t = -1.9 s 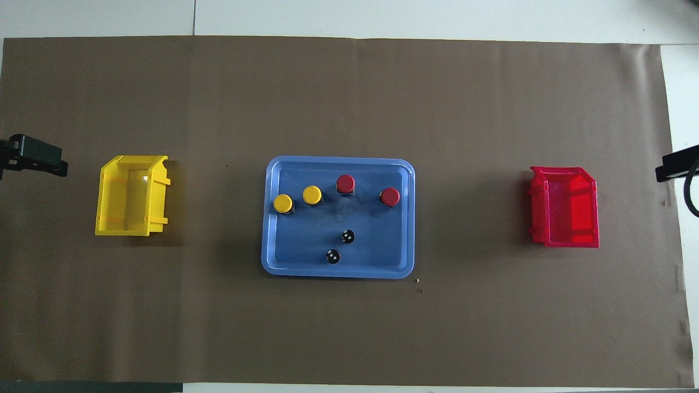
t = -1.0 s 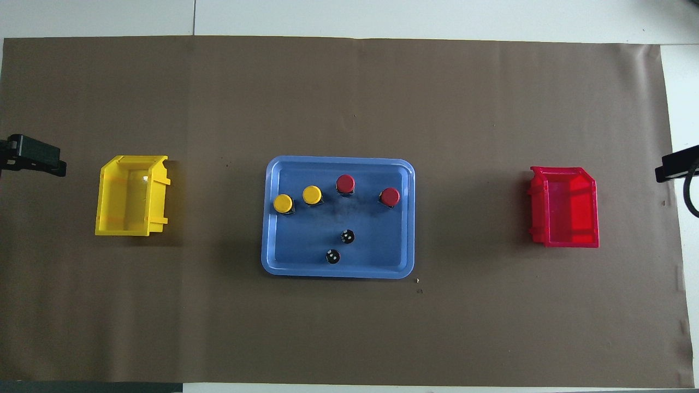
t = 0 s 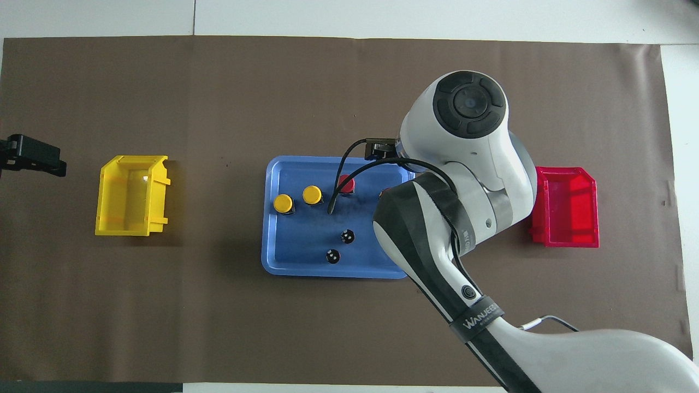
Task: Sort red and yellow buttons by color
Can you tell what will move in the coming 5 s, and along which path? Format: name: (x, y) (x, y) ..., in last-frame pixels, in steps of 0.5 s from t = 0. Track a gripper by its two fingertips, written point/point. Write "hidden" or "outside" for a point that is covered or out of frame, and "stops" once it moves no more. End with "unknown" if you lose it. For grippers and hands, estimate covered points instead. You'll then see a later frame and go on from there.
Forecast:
red button: hidden (390, 196) hidden hidden hidden hidden (568, 187) (563, 205) (564, 213) (563, 222) (564, 224)
robot's left gripper: (58, 169)/outside (58, 169)/outside (58, 169)/outside (58, 169)/outside (58, 169)/outside (137, 152)/(81, 159) (287, 194)/(243, 201) (296, 200)/(261, 206) (295, 200)/(263, 205) (293, 200)/(265, 204) (289, 201)/(272, 204)
robot's right gripper: (427, 162)/(382, 158) (413, 179)/(379, 176) (408, 186)/(377, 184) (403, 195)/(376, 194) (401, 190)/(384, 189) (536, 166)/(515, 167) (589, 183)/(570, 186) (585, 201)/(566, 205) (584, 209)/(566, 214) (574, 216)/(557, 221) (577, 221)/(558, 225)

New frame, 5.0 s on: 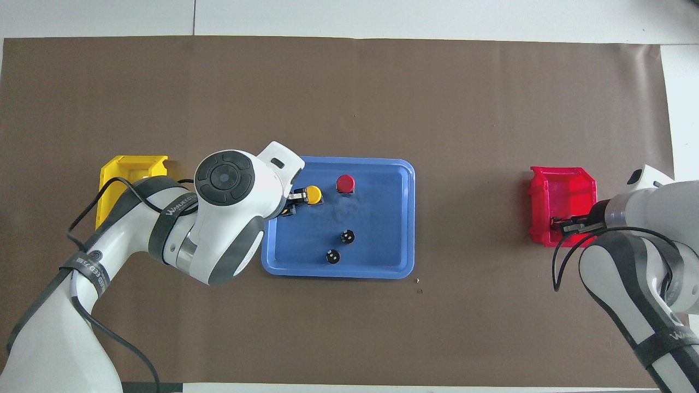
red button: (345, 184) (345, 184) (345, 184) (345, 184) hidden hidden hidden hidden hidden hidden (571, 189)
yellow button: (283, 204) (194, 203) (142, 198) (124, 201) (128, 206) (129, 207) (129, 207) (129, 207) (129, 207) hidden (129, 207)
robot's left gripper: (288, 202)/(271, 205) (193, 195)/(173, 195) (109, 190)/(89, 189) (122, 195)/(104, 195) (130, 205)/(112, 205) (128, 202)/(100, 201) (68, 190)/(12, 188) (14, 193)/outside (116, 180)/(56, 184) (303, 179)/(262, 191) (333, 187)/(294, 199)
robot's right gripper: (577, 221)/(558, 225) (603, 206)/(564, 216) (507, 159)/(460, 159) (377, 163)/(335, 158) (367, 172)/(330, 170) (368, 179)/(334, 176) (366, 182)/(334, 180) (358, 182)/(339, 181) (442, 154)/(422, 154) (593, 169)/(572, 173) (597, 178)/(578, 184)

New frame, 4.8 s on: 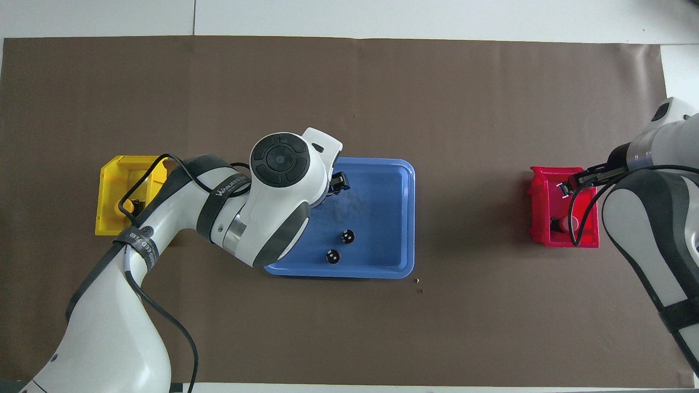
yellow button: hidden hidden hidden (299, 182) (177, 160) (127, 158) (125, 167) (130, 172) stops
robot's left gripper: (333, 188)/(294, 201) (329, 187)/(295, 198) (323, 190)/(303, 197) (308, 176)/(291, 184) (174, 153)/(153, 156) (121, 151)/(102, 153) (124, 165)/(106, 167) (134, 170)/(117, 172) (133, 168)/(108, 172) (129, 162)/(90, 166) (82, 154)/(27, 153)
robot's right gripper: (592, 176)/(573, 181) (589, 184)/(571, 189) (579, 190)/(561, 195) (596, 188)/(558, 198) (638, 173)/(586, 182) outside/(665, 181) outside/(662, 180) stops

